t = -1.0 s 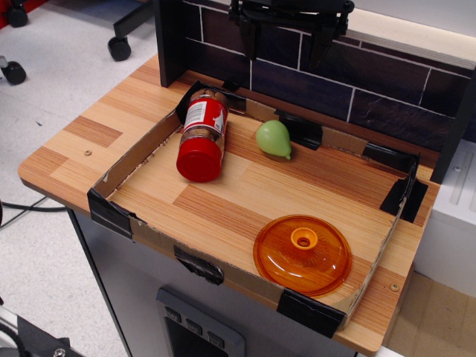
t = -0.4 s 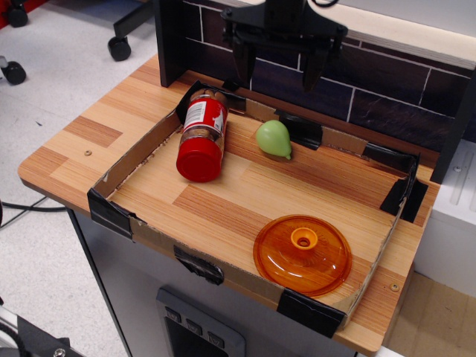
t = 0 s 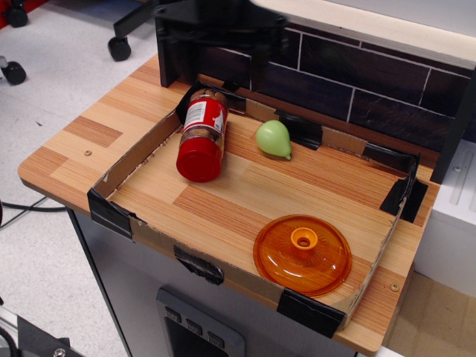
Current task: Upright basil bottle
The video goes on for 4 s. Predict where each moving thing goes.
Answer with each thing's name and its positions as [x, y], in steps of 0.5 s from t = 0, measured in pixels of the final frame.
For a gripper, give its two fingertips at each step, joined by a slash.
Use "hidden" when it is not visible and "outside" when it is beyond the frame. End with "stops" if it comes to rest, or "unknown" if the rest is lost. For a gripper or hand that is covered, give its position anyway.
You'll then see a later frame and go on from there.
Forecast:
basil bottle with red cap: [203, 135] [203, 135] [203, 135] [203, 135] [203, 135] [204, 134] [205, 123] [208, 139] [217, 175]
black robot gripper: [187, 77]/[257, 85] [177, 106]/[244, 107] [176, 132]/[241, 134] [170, 153]/[233, 155] [166, 172]/[227, 176] [170, 174]/[227, 177] [171, 141]/[232, 142] [164, 104]/[228, 102] [158, 80]/[225, 80]

